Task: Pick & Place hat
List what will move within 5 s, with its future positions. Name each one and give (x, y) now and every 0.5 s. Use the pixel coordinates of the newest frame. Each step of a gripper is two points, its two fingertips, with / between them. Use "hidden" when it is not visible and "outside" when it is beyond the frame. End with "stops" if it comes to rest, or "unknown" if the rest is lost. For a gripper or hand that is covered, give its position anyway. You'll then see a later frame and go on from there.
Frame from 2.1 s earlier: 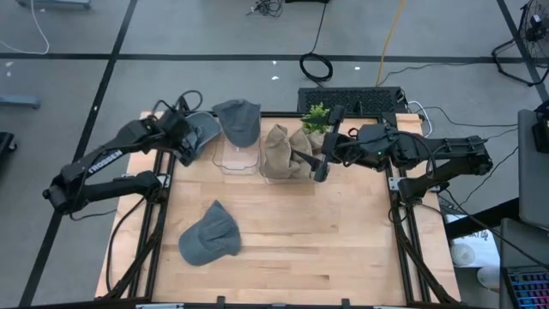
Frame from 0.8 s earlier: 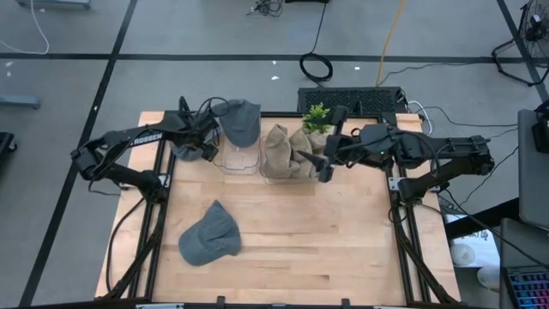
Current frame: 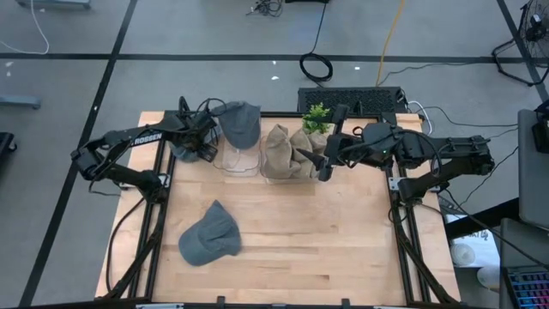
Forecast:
gray baseball cap: (195, 136) (193, 137) (197, 132) (206, 128) (212, 130) (217, 145) (233, 160) (255, 177) (268, 190) stops
robot's left gripper: (196, 147)/(204, 152) (198, 148)/(198, 148) (190, 134)/(190, 134) (194, 127)/(195, 127) (196, 131)/(197, 131) (197, 147)/(197, 147) (214, 164)/(214, 164) (236, 181)/(236, 182) (247, 190)/(247, 190) stops
robot's right gripper: (296, 148)/(303, 120) (296, 148)/(303, 120) (296, 148)/(303, 120) (297, 141)/(306, 114) (297, 141)/(306, 114) (296, 144)/(305, 117) (293, 168)/(296, 138) (298, 183)/(295, 153) (300, 187)/(296, 159) (301, 189)/(298, 173) (301, 187)/(301, 187)

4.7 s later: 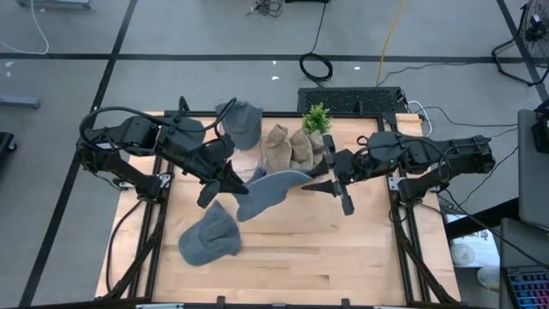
gray baseball cap: (268, 191) (271, 187) (292, 158) (315, 125) (301, 96) (291, 88) (287, 87) (291, 87) (288, 90) (250, 117) (214, 141)
robot's left gripper: (247, 190)/(247, 191) (248, 181)/(246, 187) (245, 149)/(241, 162) (218, 121)/(216, 143) (212, 94)/(214, 124) (228, 82)/(232, 114) (250, 87)/(254, 118) (249, 89)/(252, 108) (252, 102)/(252, 104) (235, 99)/(235, 100) (207, 124)/(207, 125)
robot's right gripper: (301, 188)/(299, 180) (307, 185)/(307, 185) (330, 168)/(330, 168) (353, 136)/(353, 135) (339, 113)/(339, 113) (323, 108)/(323, 108) (324, 107)/(324, 107) (331, 106)/(331, 106) (329, 109)/(329, 109) (331, 105)/(333, 100) (325, 118)/(331, 102)

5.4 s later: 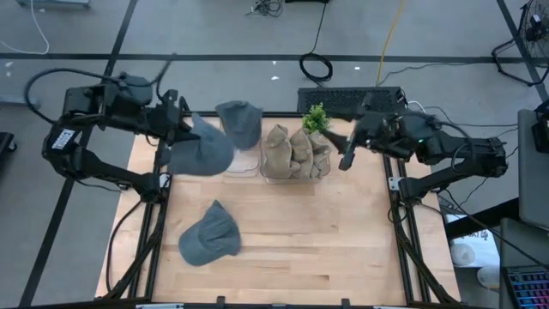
gray baseball cap: (201, 149) (211, 128) (226, 133) (236, 136) stops
robot's left gripper: (201, 136)/(201, 137) (208, 124)/(207, 125) (225, 122)/(224, 123) (235, 123)/(235, 124) (244, 123)/(244, 124) (246, 120)/(244, 129) (247, 127)/(246, 145) (231, 121)/(232, 138) (194, 127)/(193, 145) (162, 129)/(163, 145) (169, 151)/(172, 159)
robot's right gripper: (317, 128)/(323, 112) (313, 142)/(318, 126) (313, 143)/(318, 126) (313, 143)/(318, 126) (313, 143)/(318, 126) stops

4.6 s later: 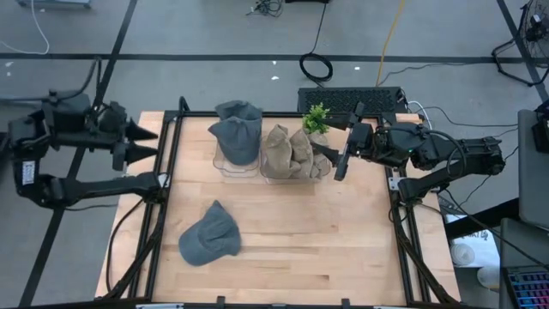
gray baseball cap: (210, 235) (210, 235) (210, 235) (210, 235) (210, 235) (210, 235) (210, 235) (210, 236) (215, 239) (223, 239) (220, 228)
robot's left gripper: (161, 136)/(163, 150) (171, 155)/(175, 161) (176, 167)/(185, 167) (185, 176)/(195, 179) (188, 181)/(202, 187) (194, 197)/(208, 206) (198, 204)/(213, 210) (207, 214)/(221, 221) (218, 220)/(218, 221) (228, 223)/(228, 223) (220, 218)/(220, 218)
robot's right gripper: (310, 143)/(317, 122) (310, 143)/(317, 122) (310, 143)/(317, 122) (309, 153)/(313, 131) (309, 152)/(313, 131) (309, 152)/(313, 132) (309, 157)/(313, 137) stops

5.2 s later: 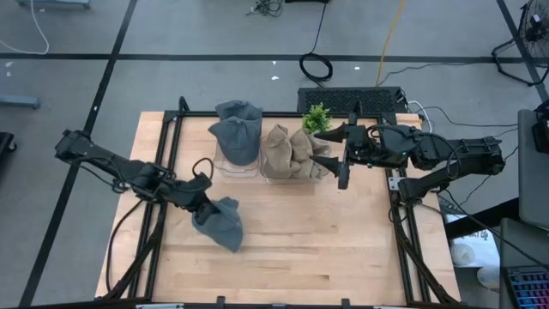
gray baseball cap: (220, 223) (229, 206) (229, 192) (226, 170) (230, 159) (240, 151) (259, 143) (270, 139) (271, 140) (282, 142) (309, 147)
robot's left gripper: (220, 212)/(220, 212) (225, 195)/(225, 195) (221, 182)/(221, 183) (214, 159)/(214, 159) (217, 146)/(217, 146) (232, 140)/(232, 140) (251, 128)/(251, 128) (261, 123)/(261, 123) (258, 123)/(258, 123) (256, 129)/(257, 131) (222, 119)/(228, 130)
robot's right gripper: (309, 156)/(313, 137) (309, 147)/(316, 129) (309, 147)/(316, 129) (306, 133)/(315, 120) (296, 141)/(303, 126) (281, 148)/(287, 132) (273, 154)/(277, 137) (272, 150)/(276, 136) (274, 143)/(274, 142) (287, 138)/(287, 138) (317, 138)/(317, 138)

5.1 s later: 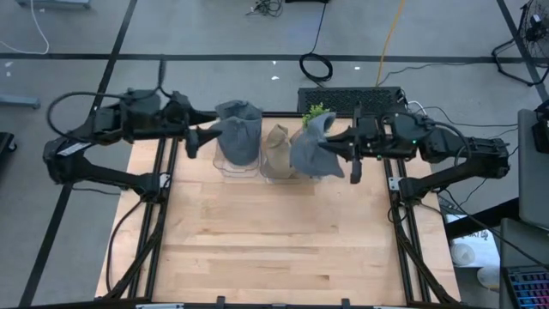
gray baseball cap: (315, 149) (293, 184) (274, 209) (273, 208) (271, 210) (268, 208) (267, 209) (257, 195) (240, 173) (223, 152) (212, 140)
robot's left gripper: (218, 118)/(223, 131) (219, 134)/(217, 151) (229, 135)/(225, 156) (250, 165)/(240, 186) (268, 179)/(258, 201) (270, 185)/(261, 203) (266, 185)/(263, 194) (258, 190)/(258, 190) (239, 167)/(239, 167) (212, 139)/(212, 139) (197, 122)/(197, 122)
robot's right gripper: (319, 143)/(319, 143) (295, 172)/(295, 172) (273, 198)/(273, 198) (271, 203)/(271, 203) (270, 199)/(270, 199) (265, 198)/(265, 198) (266, 196)/(266, 196) (265, 188)/(263, 181) (299, 157)/(299, 138) (324, 137)/(327, 119) (327, 125)/(333, 108)

